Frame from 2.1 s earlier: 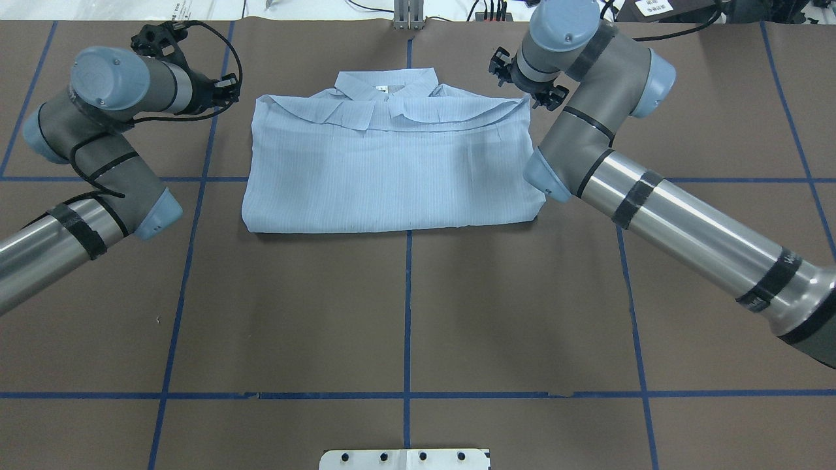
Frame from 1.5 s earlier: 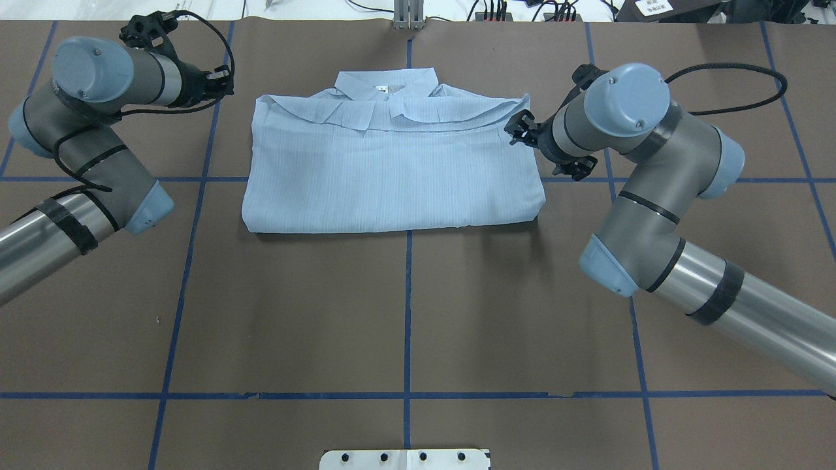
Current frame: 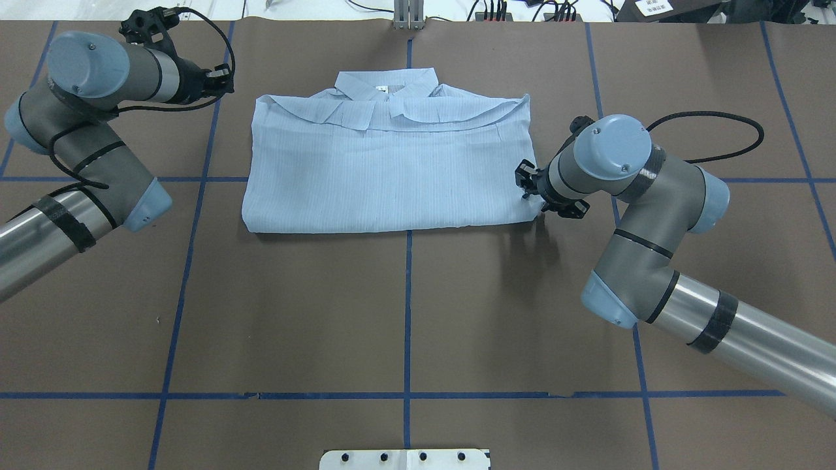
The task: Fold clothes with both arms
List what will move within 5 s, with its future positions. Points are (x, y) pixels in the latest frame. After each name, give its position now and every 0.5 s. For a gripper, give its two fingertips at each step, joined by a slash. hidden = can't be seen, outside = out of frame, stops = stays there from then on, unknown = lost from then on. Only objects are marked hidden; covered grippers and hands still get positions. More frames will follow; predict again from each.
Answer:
light blue shirt: (392, 159) (391, 164) (403, 199) (435, 264) (458, 310) stops
robot's left gripper: (221, 92)/(232, 88) (222, 91)/(232, 88) (234, 90)/(243, 87) (269, 124)/(277, 121) (285, 182)/(305, 170) (285, 219)/(307, 202) (284, 248)/(307, 231) (274, 263)/(298, 245) (275, 286)/(299, 269) (292, 294)/(315, 278) (292, 277)/(299, 272)
robot's right gripper: (525, 192)/(546, 207) (527, 206)/(528, 207) (517, 280)/(518, 281) (533, 414)/(534, 415) outside (524, 386)/(566, 412) (515, 256)/(562, 286) (512, 231)/(558, 260) (510, 220)/(555, 248) (513, 217)/(558, 244) (513, 215)/(557, 242)

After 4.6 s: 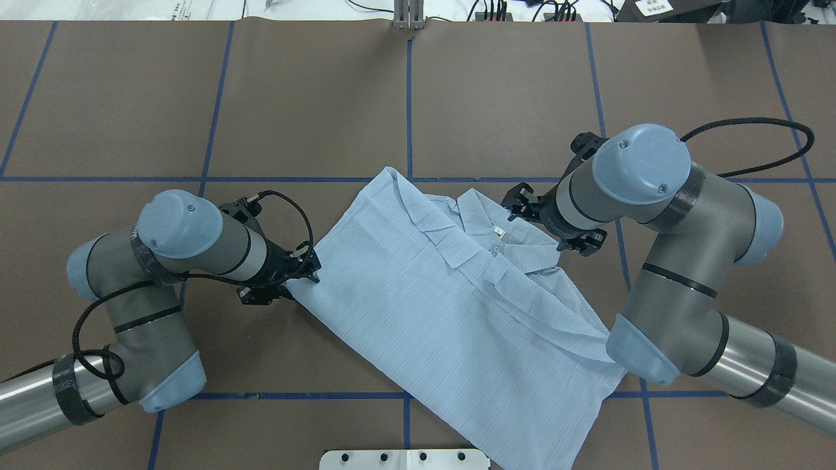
light blue shirt: (461, 317) (455, 312) (415, 282) (372, 237) stops
robot's left gripper: (292, 294)/(315, 279) (292, 270)/(293, 270) (276, 183)/(277, 182) (291, 96)/(292, 96) (274, 95)/(294, 84) (246, 121)/(266, 110) (235, 126)/(256, 116) (227, 131)/(248, 121) stops
robot's right gripper: (513, 217)/(558, 244) (512, 215)/(557, 241) (512, 213)/(556, 240) (511, 213)/(555, 239) (470, 216)/(515, 240) (427, 261)/(476, 269) (406, 288)/(455, 271) (398, 298)/(440, 269) (401, 314)/(439, 281) (401, 324)/(438, 291) (424, 321)/(460, 288)

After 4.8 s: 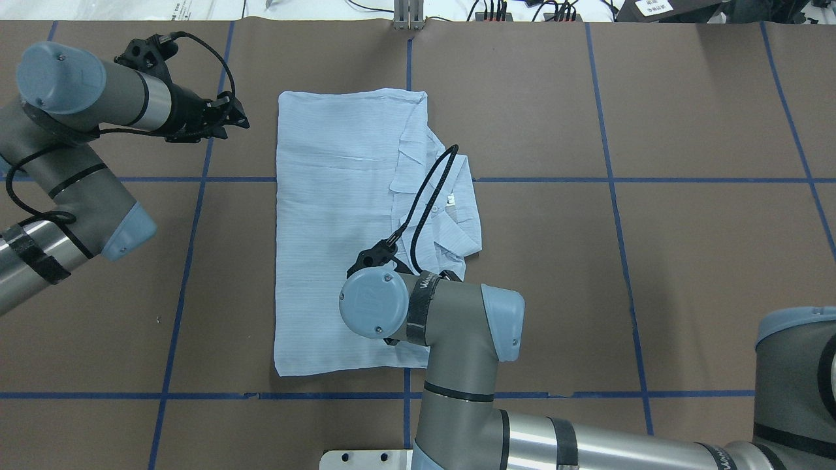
light blue shirt: (367, 232) (369, 234) (370, 234) (370, 234) (370, 234) (370, 234) (415, 238) stops
robot's right gripper: (413, 325)/(449, 292) (473, 306)/(508, 270) (510, 303)/(545, 266) (472, 276)/(511, 244) (420, 249)/(459, 221) (431, 237)/(469, 211) (495, 230)/(531, 202) (526, 220)/(563, 189) (515, 219)/(560, 199) (472, 258)/(521, 271) (466, 286)/(497, 321)

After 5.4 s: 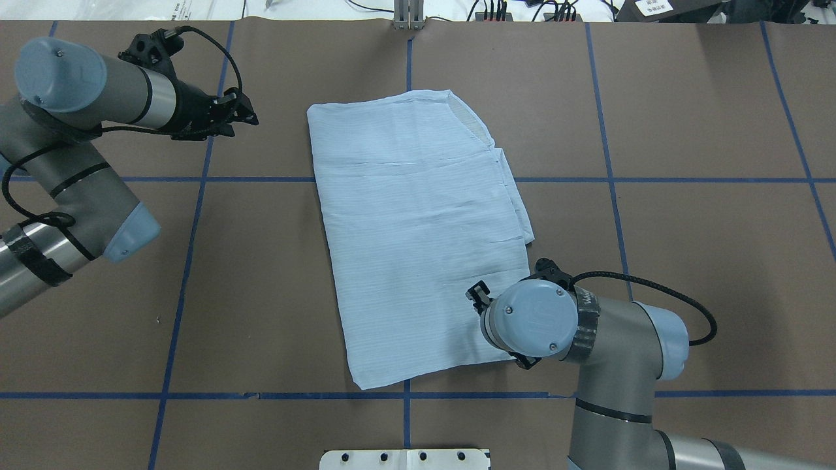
robot's left gripper: (234, 131)/(256, 121) (236, 130)/(258, 119) (237, 129)/(259, 118) (237, 128)/(260, 117) (238, 128)/(260, 117) (239, 127)/(261, 116) (259, 148)/(281, 134) (279, 207)/(300, 190) (311, 305)/(332, 286) (310, 361)/(333, 342) (310, 385)/(332, 368)
robot's right gripper: (480, 307)/(507, 343) (489, 312)/(512, 349) (489, 316)/(512, 354) (491, 322)/(513, 358) (493, 329)/(508, 354) (497, 341)/(498, 342) (485, 353)/(486, 353) (466, 367)/(467, 368) stops

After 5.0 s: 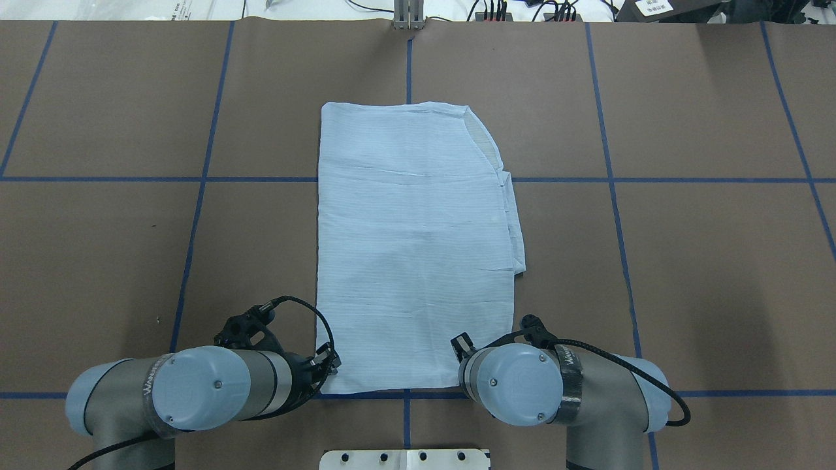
light blue shirt: (414, 245) (414, 245) (414, 245) (413, 250) (412, 257) (409, 230) (408, 211) (407, 197) (405, 190) (405, 186) (405, 182)
robot's left gripper: (309, 384)/(332, 367) (314, 393)/(330, 380) (323, 388)/(323, 388) (321, 391)/(322, 391) (323, 392)/(323, 392) (335, 297)/(336, 296) (326, 199)/(326, 198) (318, 143)/(318, 143) (315, 132)/(315, 132) (313, 127)/(313, 127) (302, 120)/(314, 111)
robot's right gripper: (470, 371)/(470, 371) (469, 371)/(469, 371) (469, 371)/(470, 372) (469, 370)/(469, 370) (477, 363)/(478, 364) (468, 285)/(469, 285) (444, 187)/(444, 187) (441, 138)/(442, 138) (434, 120)/(434, 120) (439, 117)/(440, 118) (438, 91)/(457, 114)

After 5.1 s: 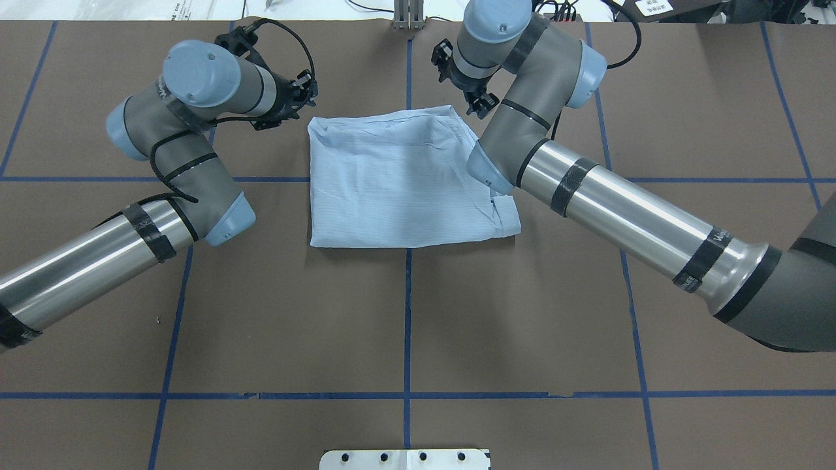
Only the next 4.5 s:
robot's left gripper: (296, 115)/(312, 103) (262, 98)/(279, 90) (186, 95)/(208, 95) (81, 83)/(107, 90) outside/(14, 109) outside outside outside outside outside
robot's right gripper: (445, 82)/(469, 110) (514, 77)/(551, 101) (630, 74)/(677, 82) (743, 76)/(793, 74) (824, 128)/outside outside outside outside outside outside

